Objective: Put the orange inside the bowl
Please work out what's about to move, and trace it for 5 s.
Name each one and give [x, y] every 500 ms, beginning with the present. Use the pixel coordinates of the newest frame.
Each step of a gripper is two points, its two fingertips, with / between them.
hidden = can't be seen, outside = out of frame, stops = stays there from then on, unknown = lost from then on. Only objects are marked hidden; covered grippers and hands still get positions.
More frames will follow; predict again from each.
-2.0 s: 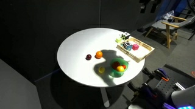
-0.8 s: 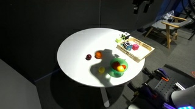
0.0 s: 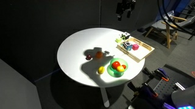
gripper: [129, 18]/[120, 21] [120, 23]/[112, 27] [117, 25]/[110, 29] [117, 24]/[110, 28] [111, 27]/[104, 31] [102, 30]/[96, 35] [99, 36]/[93, 40] [97, 41]/[92, 45] [98, 43]/[92, 47] [99, 44]/[93, 48] [99, 44]/[93, 48]

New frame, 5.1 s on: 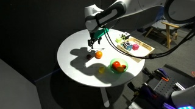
orange: [99, 54] [99, 54] [99, 54] [99, 54] [99, 54] [99, 55] [99, 55] [99, 55] [100, 55] [101, 55] [104, 54]
gripper: [99, 44]/[93, 48] [100, 45]/[93, 49] [101, 47]/[95, 51] [103, 47]/[97, 51] [102, 47]/[97, 52] [102, 48]/[96, 53] [102, 50]/[97, 54] [102, 51]/[97, 55] [102, 52]/[98, 55] [103, 50]/[99, 54] [105, 50]/[100, 54]

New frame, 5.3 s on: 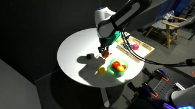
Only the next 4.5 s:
orange: [105, 54] [112, 56] [118, 59] [120, 60] [122, 61] stops
gripper: [108, 51]/[103, 55] [114, 52]/[110, 57] [120, 55]/[117, 60] [124, 57]/[121, 62] [126, 58]/[122, 63] [126, 56]/[121, 63] [122, 53]/[117, 60] [121, 52]/[115, 59] stops

